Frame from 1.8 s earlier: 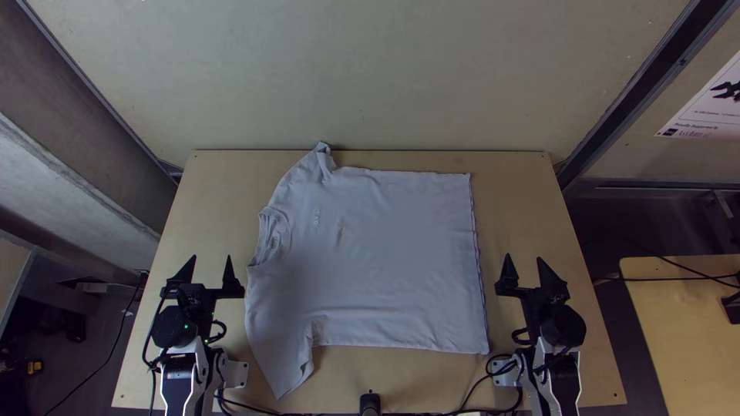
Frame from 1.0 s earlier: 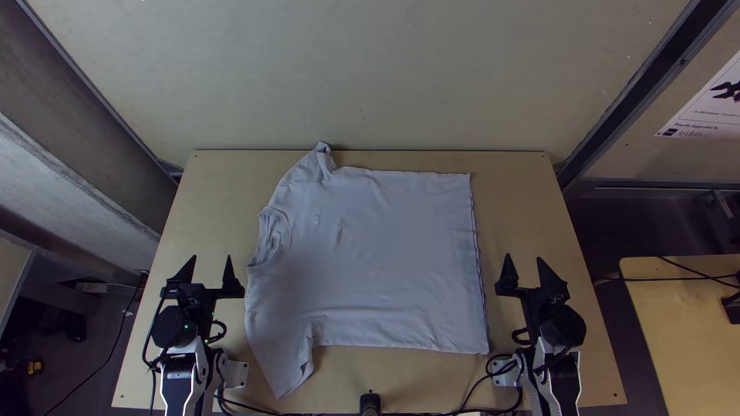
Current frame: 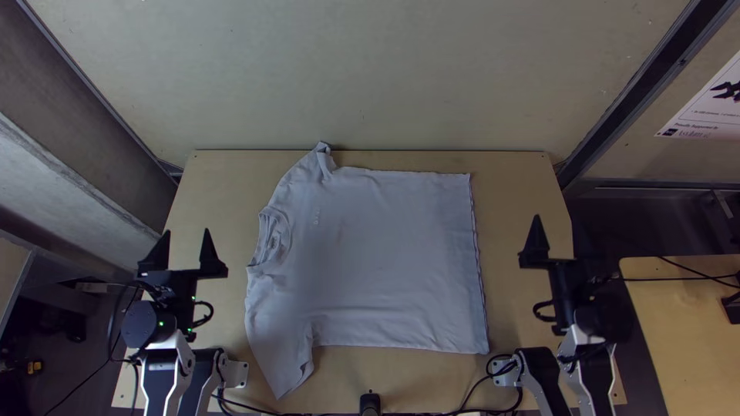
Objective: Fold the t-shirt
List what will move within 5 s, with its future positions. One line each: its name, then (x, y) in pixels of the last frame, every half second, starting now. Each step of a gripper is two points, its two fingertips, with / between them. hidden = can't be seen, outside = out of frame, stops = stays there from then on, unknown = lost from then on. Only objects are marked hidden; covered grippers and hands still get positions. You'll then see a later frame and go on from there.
robot's left gripper: (173, 228)/(215, 227) (171, 156)/(215, 157) (212, 122)/(250, 123) (249, 127)/(281, 128) (271, 148)/(298, 148) (283, 159)/(308, 160) (288, 161)/(313, 164) (287, 163)/(312, 166) (282, 164)/(307, 166) (273, 163)/(298, 164) (260, 158)/(286, 156)
robot's right gripper: (532, 214)/(572, 216) (536, 146)/(578, 151) (512, 115)/(550, 120) (489, 132)/(522, 136) (475, 154)/(504, 162) (470, 161)/(499, 169) (468, 160)/(496, 168) (463, 163)/(488, 172) (453, 169)/(478, 178) (453, 172)/(478, 180) (453, 164)/(477, 171)

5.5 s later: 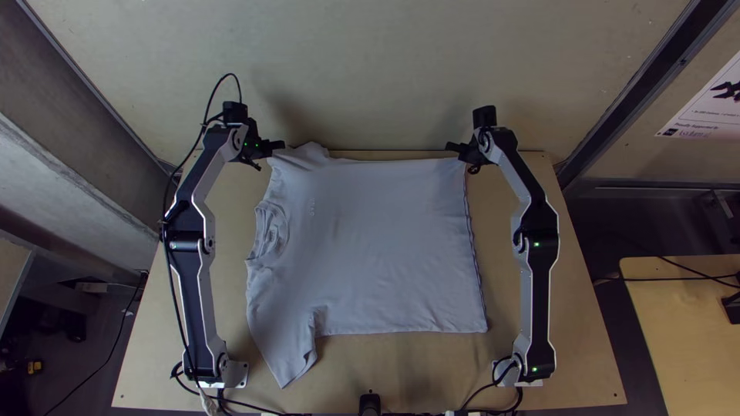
light gray t-shirt: (361, 253) (361, 255) (361, 263) (361, 272) stops
robot's left gripper: (266, 151)/(266, 151) (260, 159)/(265, 158) (246, 177)/(271, 175) (242, 203)/(272, 201) (254, 226)/(259, 225) (244, 231)/(273, 229) (236, 224)/(267, 221) (243, 276)/(275, 285) (240, 325)/(271, 341) (242, 339)/(270, 357) (252, 341)/(279, 361)
robot's right gripper: (453, 153)/(479, 160) (456, 155)/(483, 162) (455, 171)/(483, 176) (457, 189)/(486, 194) (455, 208)/(485, 211) (457, 225)/(486, 228) (474, 222)/(507, 227) (482, 243)/(517, 249) (479, 249)/(514, 254) (476, 258)/(512, 262) (478, 276)/(513, 278)

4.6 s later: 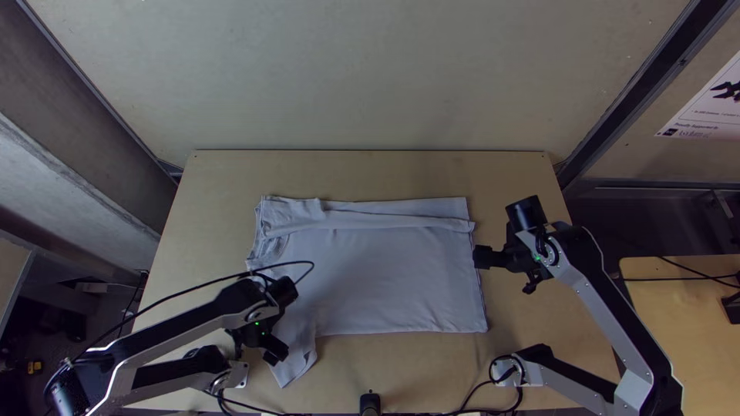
light gray t-shirt: (361, 273) (361, 273) (361, 272) (362, 270) (362, 269) (362, 258) (361, 248) (361, 237) (358, 231) stops
robot's left gripper: (244, 340)/(272, 360) (252, 341)/(279, 361) (254, 331)/(283, 347) (255, 327)/(284, 342) (254, 314)/(284, 327) (239, 292)/(271, 299) (229, 262)/(261, 268) (232, 230)/(263, 237) (235, 213)/(265, 218) (248, 204)/(275, 209) (254, 209)/(281, 212)
robot's right gripper: (476, 261)/(511, 264) (477, 283)/(512, 284) (472, 318)/(505, 315) (468, 328)/(500, 323) (465, 329)/(496, 323) (467, 301)/(500, 299) (463, 269)/(496, 268) (455, 238)/(486, 237) (451, 220)/(481, 220) (449, 213)/(478, 214) (449, 214)/(477, 215)

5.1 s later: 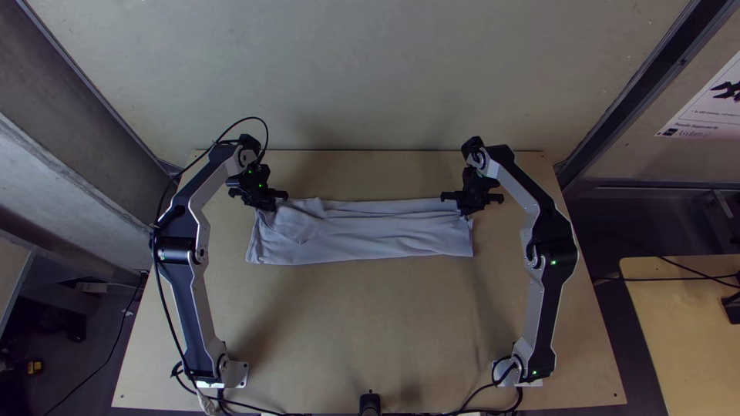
light gray t-shirt: (358, 229) (358, 229) (358, 229) (358, 229) (359, 229) (361, 229) (368, 229) (369, 229) (328, 233) (254, 229) (245, 228)
robot's left gripper: (255, 209)/(281, 212) (249, 203)/(275, 199) (226, 208)/(248, 196) (235, 226)/(250, 213) (245, 237)/(258, 225) (274, 233)/(288, 222) (294, 232)/(310, 222) (287, 232)/(310, 228) (239, 232)/(267, 232) (166, 214)/(198, 219) (154, 197)/(188, 210)
robot's right gripper: (449, 214)/(477, 215) (456, 209)/(485, 212) (469, 188)/(501, 192) (479, 184)/(514, 189) (482, 192)/(518, 196) (481, 198)/(516, 202) (482, 207)/(517, 211) (485, 216)/(520, 221) (484, 211)/(517, 220) (480, 202)/(512, 211) (483, 201)/(515, 211)

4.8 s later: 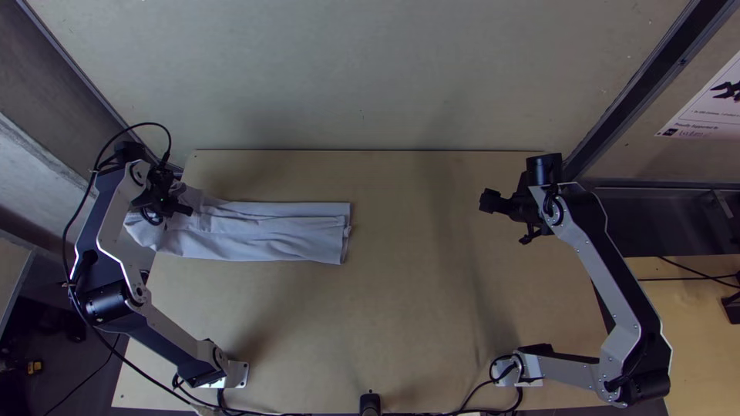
light gray t-shirt: (238, 228) (256, 228) (277, 229) (290, 230) (301, 229) stops
robot's left gripper: (147, 205)/(180, 215) (172, 184)/(204, 204) (220, 192)/(250, 211) (260, 195)/(288, 214) (297, 206)/(324, 224) (354, 222)/(383, 236) (349, 200)/(381, 204) (267, 148)/(302, 150) (154, 121)/(200, 125) (127, 170)/(180, 173) (142, 234)/(192, 232)
robot's right gripper: (481, 202)/(514, 211) (485, 201)/(517, 211) (488, 200)/(520, 211) (496, 204)/(528, 216) (496, 210)/(528, 222) (497, 216)/(529, 227) (500, 215)/(533, 225) (530, 148)/(569, 155) (584, 105)/(637, 110) (606, 173)/(667, 176) (569, 246)/(624, 246)

